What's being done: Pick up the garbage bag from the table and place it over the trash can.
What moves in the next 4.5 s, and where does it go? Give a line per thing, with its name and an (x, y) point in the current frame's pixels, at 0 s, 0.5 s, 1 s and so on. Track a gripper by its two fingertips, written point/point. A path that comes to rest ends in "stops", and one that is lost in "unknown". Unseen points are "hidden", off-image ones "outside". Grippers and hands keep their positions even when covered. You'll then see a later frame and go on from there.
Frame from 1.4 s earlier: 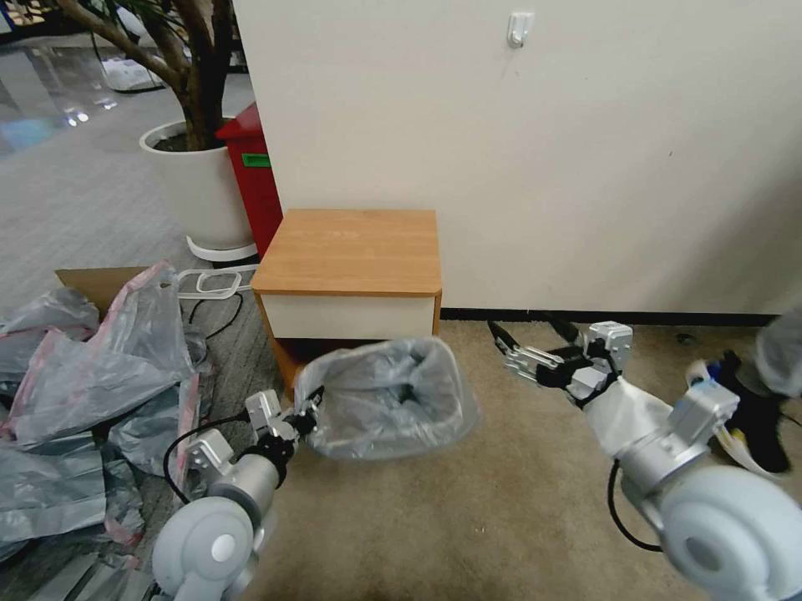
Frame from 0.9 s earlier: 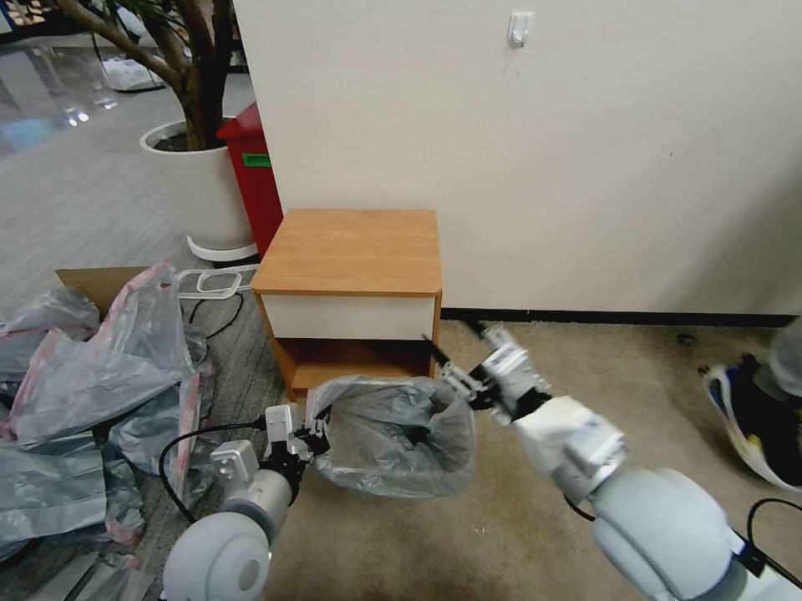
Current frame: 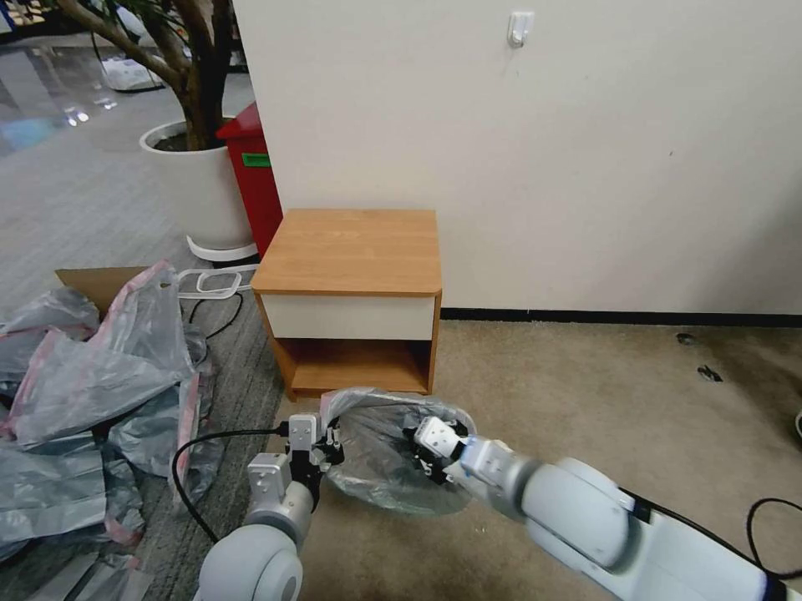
gray plastic garbage bag: (399, 451) (403, 443) (404, 443) (404, 442) (407, 454) (412, 472) (417, 468) (421, 462) stops
pale green trash can: (400, 453) (405, 446) (405, 446) (406, 446) (408, 458) (412, 477) (416, 474) stops
robot's left gripper: (337, 409)/(339, 409) (341, 408)/(344, 408) (347, 407)/(350, 407) (333, 409)/(336, 409) (347, 439)/(349, 439) (349, 451)/(351, 451) (343, 451)/(360, 448) (329, 450)/(370, 444) (306, 399)/(356, 405) (268, 376)/(321, 384)
robot's right gripper: (405, 432)/(405, 432) (401, 438)/(400, 439) (394, 442)/(394, 442) (396, 428)/(396, 429) (435, 369)/(434, 369) (489, 354)/(460, 362) (508, 357)/(457, 363) (505, 358)/(454, 365) (524, 377)/(472, 379) (547, 385)/(493, 386)

